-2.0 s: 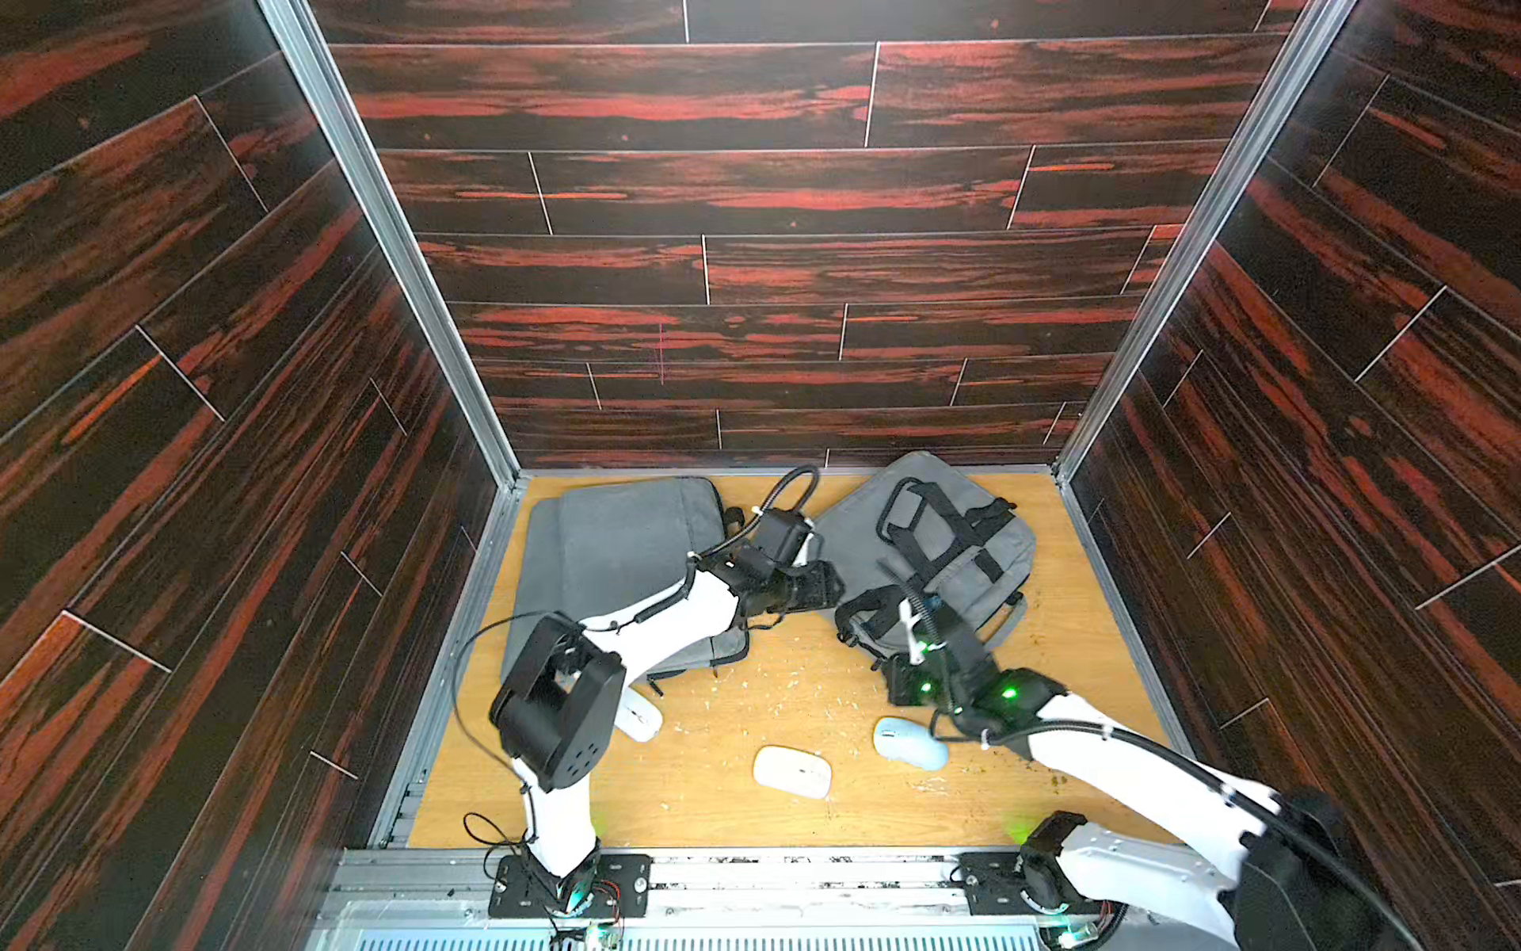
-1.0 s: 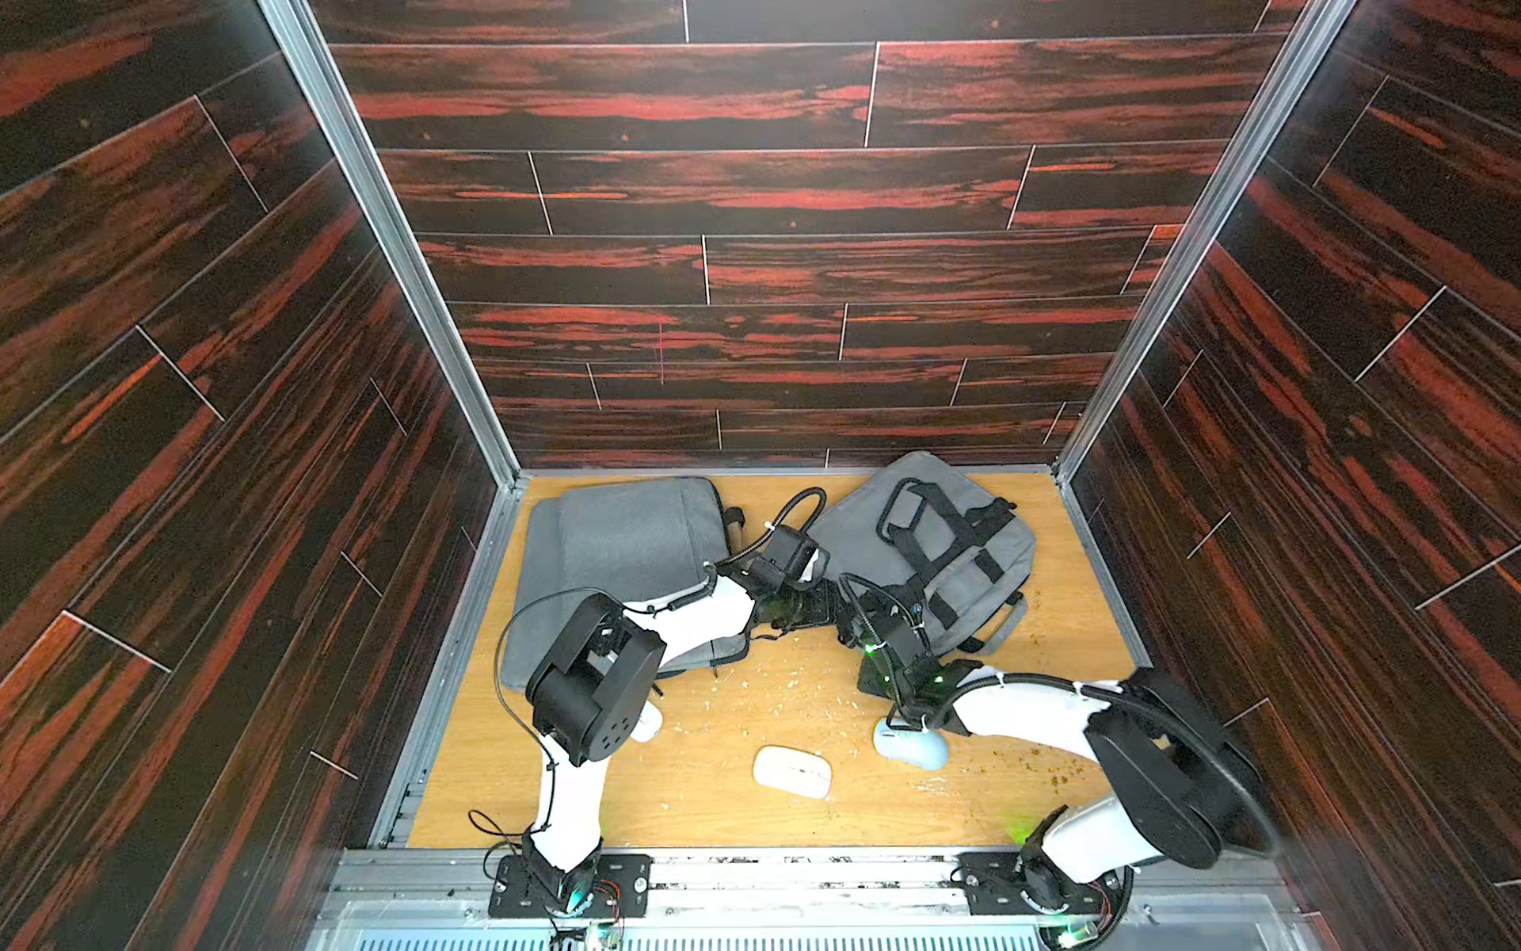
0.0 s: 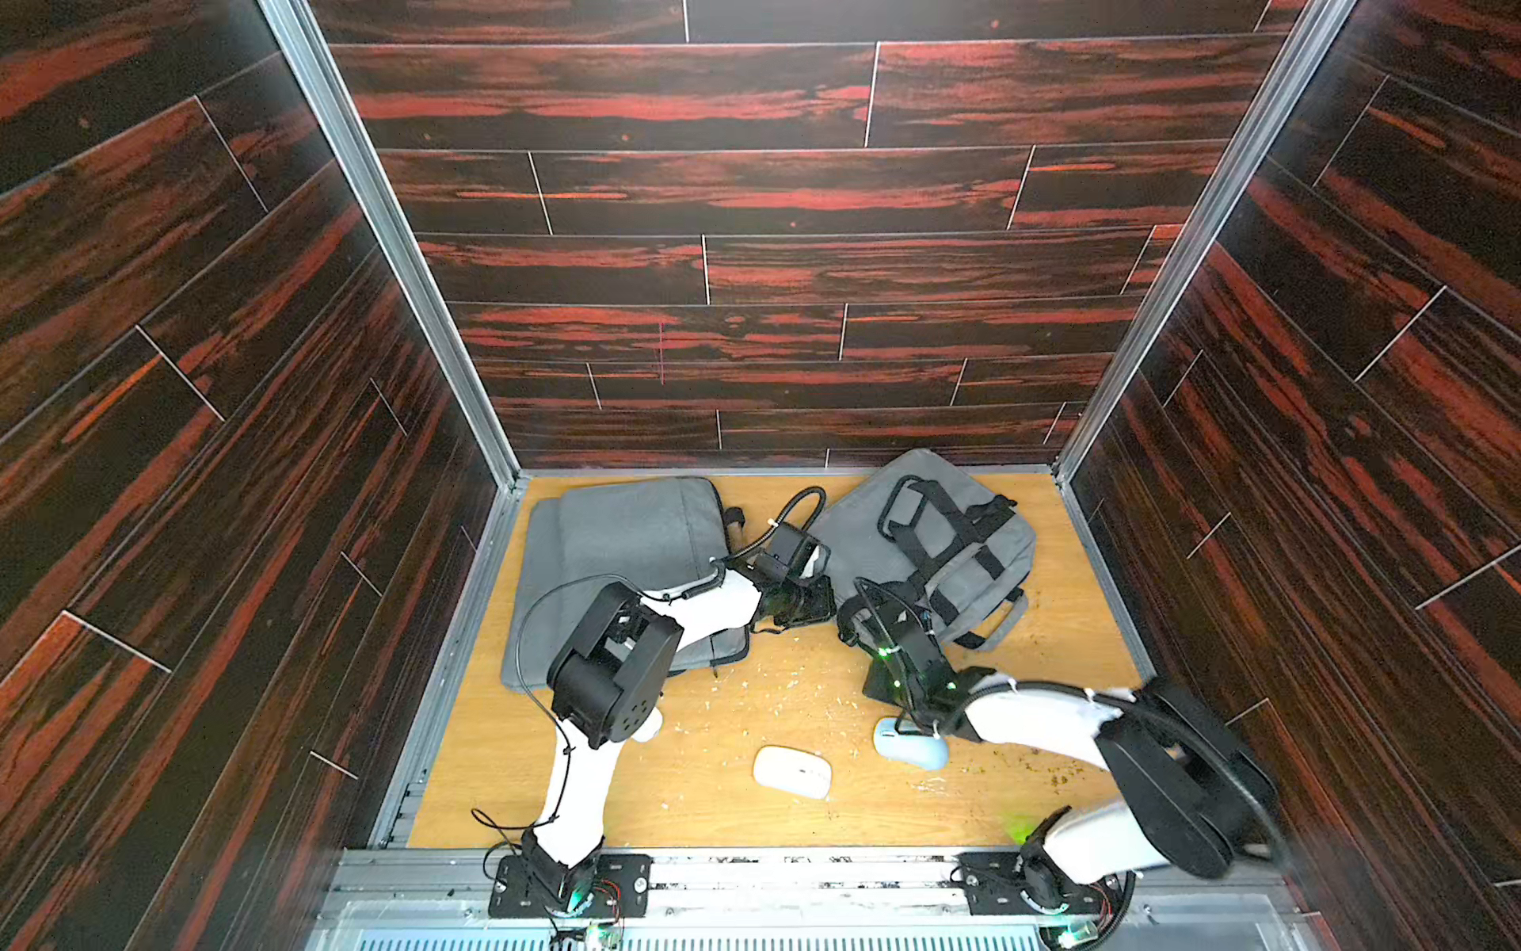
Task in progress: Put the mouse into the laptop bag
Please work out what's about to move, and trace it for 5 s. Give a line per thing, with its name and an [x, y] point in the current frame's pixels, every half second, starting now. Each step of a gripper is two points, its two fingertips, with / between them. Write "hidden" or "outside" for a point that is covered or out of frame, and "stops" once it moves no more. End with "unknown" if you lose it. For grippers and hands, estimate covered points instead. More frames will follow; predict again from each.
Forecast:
grey laptop bag with black straps: [924, 549] [920, 556] [922, 559] [910, 561] [890, 564] stops
robot's left gripper: [827, 606]/[834, 605] [779, 592]/[782, 591] [814, 616]/[843, 610] [826, 602]/[828, 602] [782, 590]/[785, 589] [759, 617]/[785, 610] [782, 637]/[813, 635] [819, 641]/[860, 643] [800, 646]/[840, 646] [795, 627]/[796, 626] [774, 614]/[775, 614]
robot's right gripper: [880, 672]/[880, 672] [890, 691]/[890, 691] [866, 683]/[867, 683] [870, 679]/[870, 679] [895, 674]/[895, 674] [901, 664]/[902, 664] [910, 655]/[910, 655] [912, 656]/[912, 656] [901, 657]/[901, 657] [935, 659]/[935, 659] [996, 646]/[996, 646]

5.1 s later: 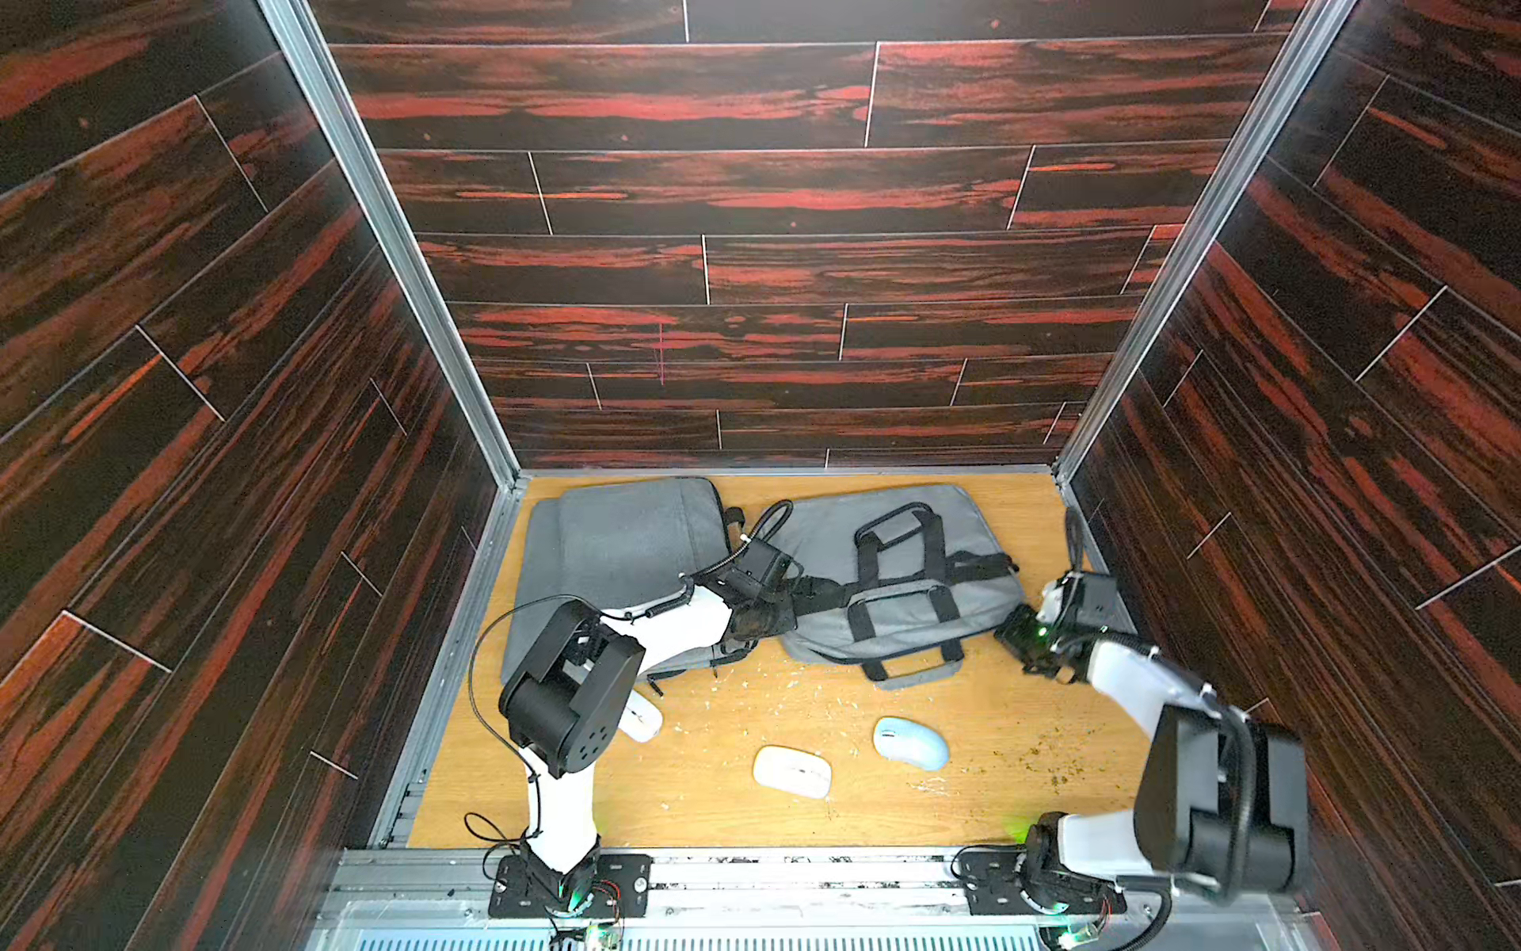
light blue mouse: [910, 742] [910, 742] [910, 742] [910, 742] [910, 742] [910, 742] [910, 742] [910, 742] [897, 737] [874, 729] [862, 725]
robot's left gripper: [778, 614]/[780, 614] [779, 613]/[780, 613] [781, 617]/[803, 614] [751, 609]/[777, 604] [784, 623]/[815, 633] [796, 634]/[821, 660] [809, 633]/[830, 664] [821, 646]/[822, 647] [819, 603]/[821, 604] stops
robot's right gripper: [1002, 635]/[1002, 635] [1031, 610]/[1043, 624] [986, 592]/[1009, 602] [866, 696]/[893, 689] [899, 702]/[958, 710] [912, 702]/[967, 714] [918, 694]/[966, 713] [908, 702]/[951, 719] [896, 739]/[942, 751] [850, 749]/[906, 747] [856, 741]/[910, 721]

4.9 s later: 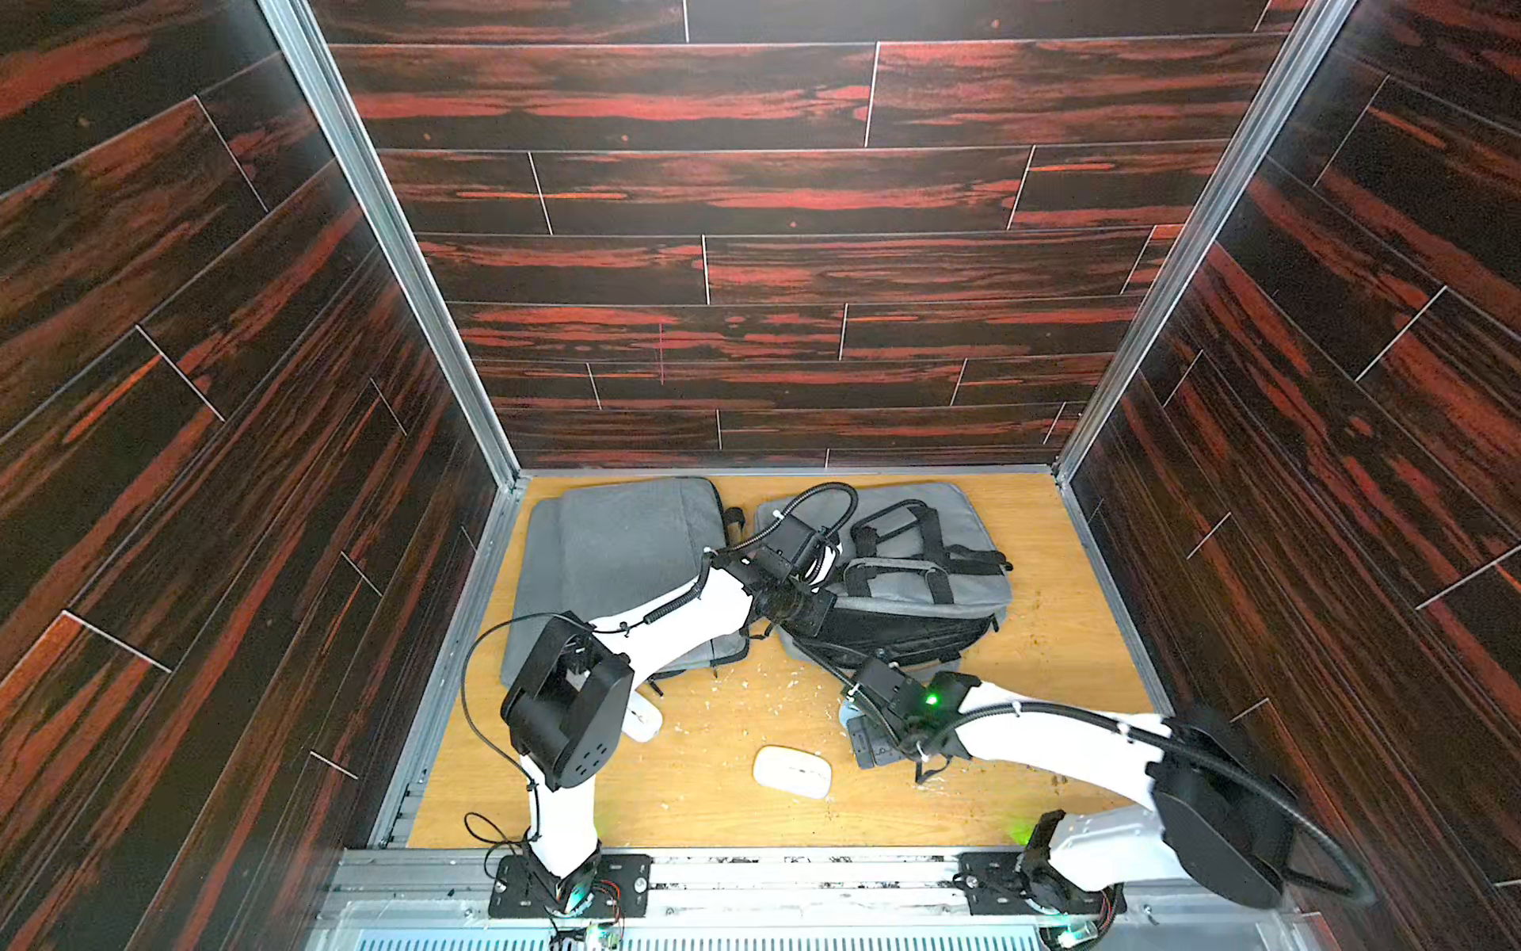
light blue mouse: [867, 725] [841, 723] [839, 720] [853, 722] [863, 695] [859, 657] [865, 651] [865, 651] [865, 651] [861, 658] [864, 686]
robot's left gripper: [821, 607]/[823, 608] [823, 607]/[825, 608] [824, 607]/[826, 608] [824, 607]/[826, 608] [841, 611]/[843, 611] [853, 605]/[855, 605] stops
robot's right gripper: [864, 739]/[920, 723] [828, 737]/[872, 718] [819, 725]/[861, 704] [836, 723]/[865, 710] [858, 670]/[890, 665] [836, 630]/[874, 633] [846, 635]/[894, 641] [885, 640]/[914, 646] [886, 684]/[886, 684] [864, 643]/[864, 643] [865, 648]/[865, 648]

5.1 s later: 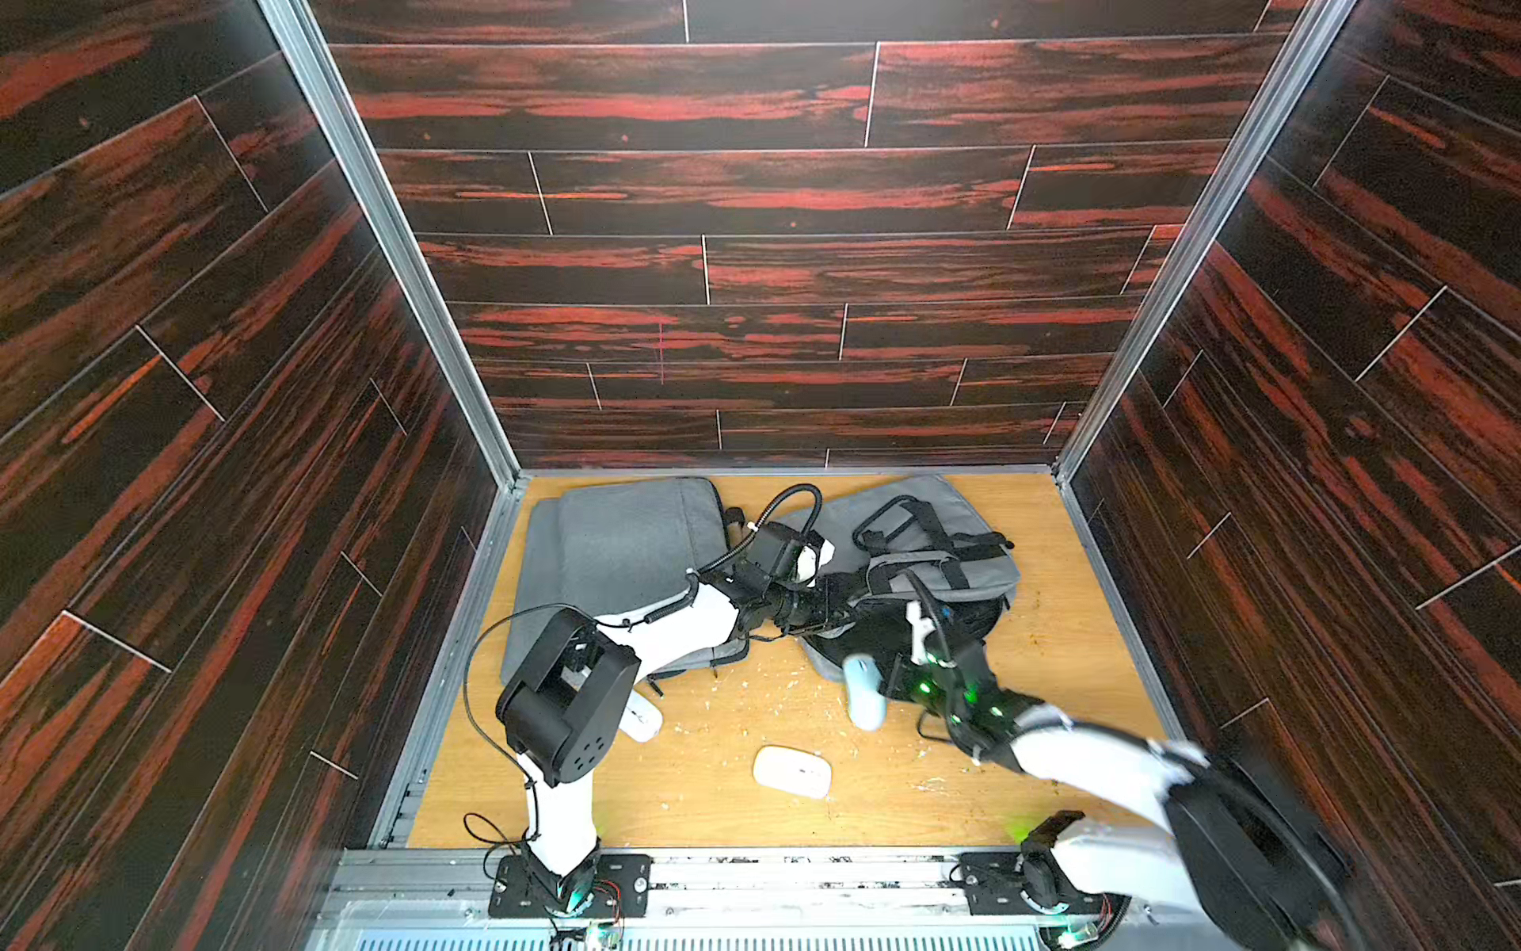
light blue mouse: [865, 692] [879, 737] [872, 778] [872, 780] [884, 777] [881, 723] [870, 673] hidden hidden hidden [867, 640]
robot's right gripper: [877, 656]/[877, 656] [878, 708]/[905, 712] [845, 730]/[900, 739] [841, 776]/[903, 778] [861, 769]/[904, 774] [873, 704]/[905, 703] [839, 645]/[869, 639] [827, 616]/[861, 609] [827, 611]/[866, 604] [892, 663]/[915, 667] [896, 665]/[896, 665]

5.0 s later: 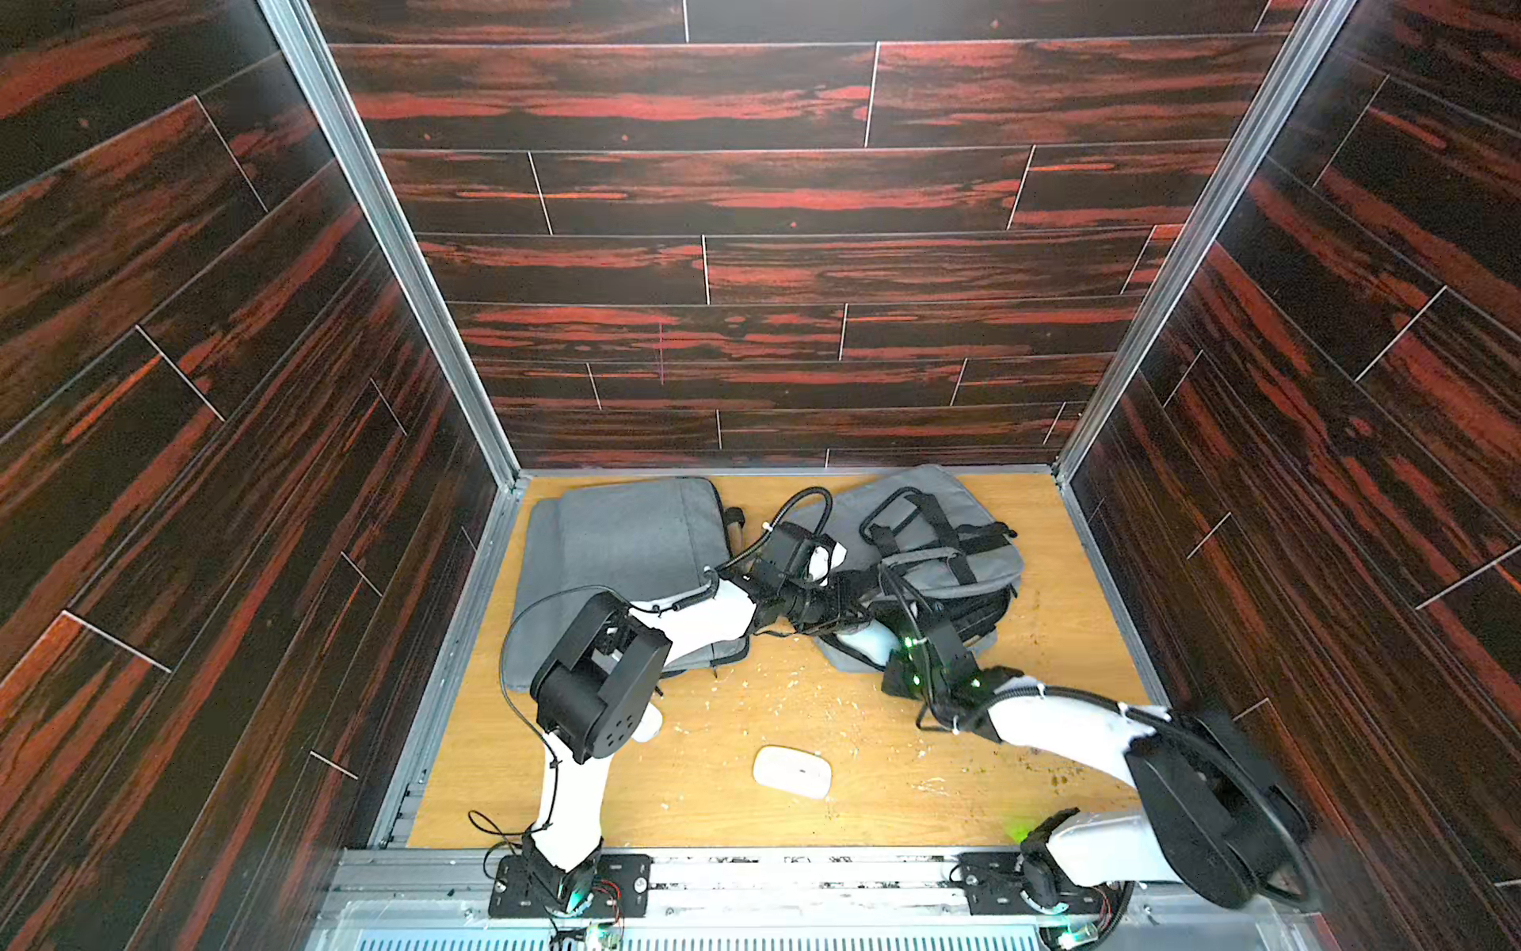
robot's left gripper: [869, 614]/[870, 614] [865, 610]/[866, 610] [860, 620]/[862, 619] [825, 644]/[850, 636] [814, 649]/[844, 640] [812, 648]/[842, 639] [804, 630]/[832, 622] [799, 584]/[828, 577] [796, 592]/[829, 591] [860, 690]/[890, 706] [880, 699]/[911, 717]
robot's right gripper: [896, 665]/[896, 665] [856, 631]/[856, 631] [901, 651]/[912, 653] [1006, 592]/[1047, 622] [1009, 575]/[1040, 601] [1006, 594]/[1007, 594] [1015, 636]/[1015, 636] [976, 669]/[976, 669] [967, 672]/[967, 672] [910, 666]/[910, 666] [903, 666]/[903, 666]

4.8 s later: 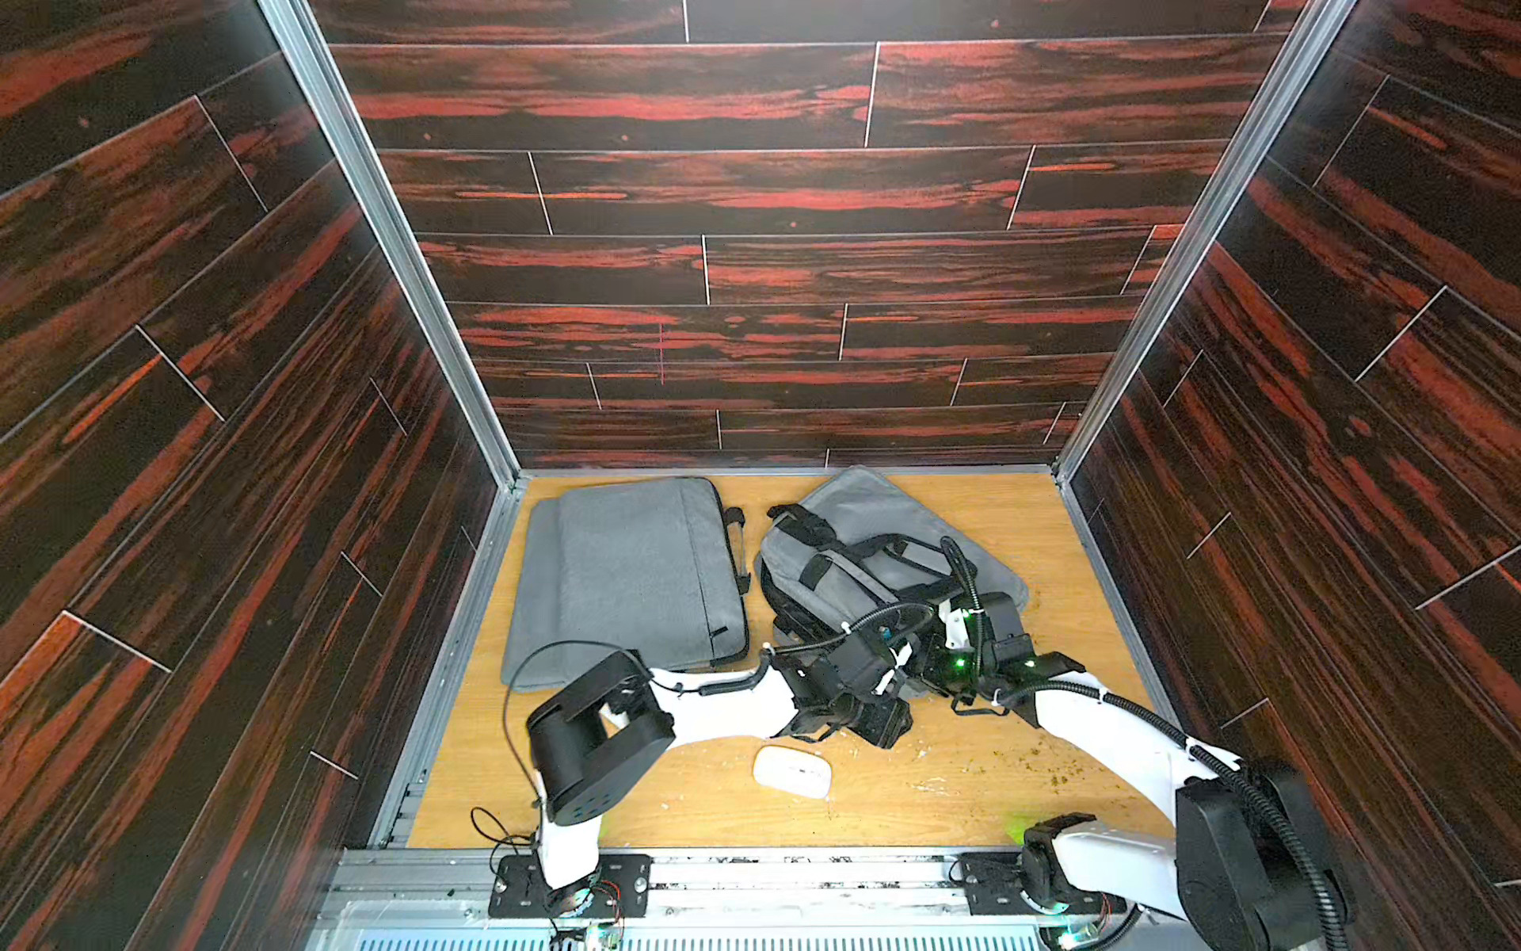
robot's left gripper: [880, 702]/[911, 720] [890, 686]/[915, 701] [890, 684]/[904, 692] [892, 686]/[894, 687] [888, 692]/[890, 693] stops
robot's right gripper: [904, 666]/[904, 666] [900, 667]/[900, 667] [897, 665]/[897, 665] [894, 663]/[904, 670] [897, 654]/[923, 668] [906, 663]/[933, 678] [908, 666]/[935, 674] [900, 682]/[928, 681] [895, 678]/[907, 677] [909, 678]/[930, 679] [895, 700]/[933, 723]

